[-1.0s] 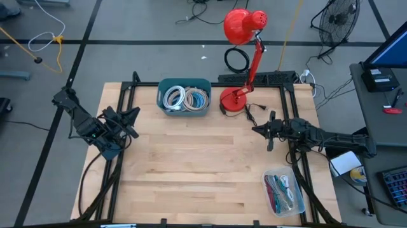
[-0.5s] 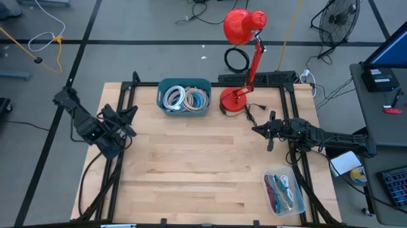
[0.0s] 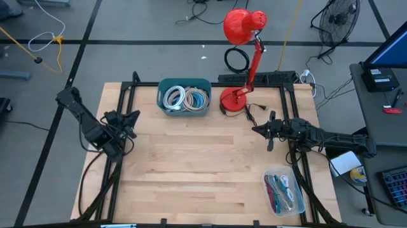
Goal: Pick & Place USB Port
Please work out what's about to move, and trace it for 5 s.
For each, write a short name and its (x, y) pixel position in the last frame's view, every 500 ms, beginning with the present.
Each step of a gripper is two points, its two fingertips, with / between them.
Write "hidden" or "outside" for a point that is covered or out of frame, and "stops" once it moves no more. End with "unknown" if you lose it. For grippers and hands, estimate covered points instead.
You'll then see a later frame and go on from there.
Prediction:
robot's left gripper: (140, 111)/(140, 112) (142, 113)/(142, 113) (147, 117)/(148, 117) (171, 134)/(171, 134) (169, 128)/(169, 128) (166, 125)/(166, 125) (167, 128)/(167, 128) (163, 126)/(163, 127) (165, 129)/(165, 129) (162, 124)/(162, 125) (160, 125)/(160, 126)

